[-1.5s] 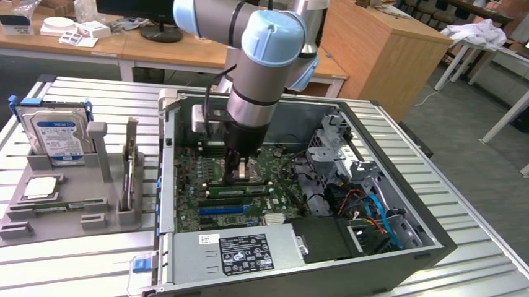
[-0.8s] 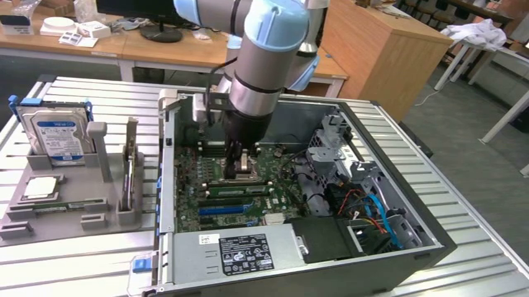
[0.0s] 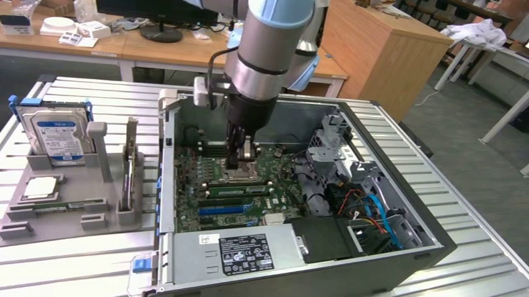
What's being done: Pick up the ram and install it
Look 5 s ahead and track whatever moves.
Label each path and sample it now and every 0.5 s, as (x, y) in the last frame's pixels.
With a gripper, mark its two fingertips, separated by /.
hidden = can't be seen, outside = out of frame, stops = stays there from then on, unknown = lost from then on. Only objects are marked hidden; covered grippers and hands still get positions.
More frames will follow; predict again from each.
gripper: (230, 168)/(230, 168) (232, 161)/(232, 161) (233, 156)/(233, 156) (234, 151)/(234, 152) (235, 148)/(235, 148) (235, 145)/(235, 145) (236, 143)/(236, 144) (236, 143)/(236, 144) (244, 143)/(244, 144) (252, 144)/(252, 144) (256, 144)/(256, 144)

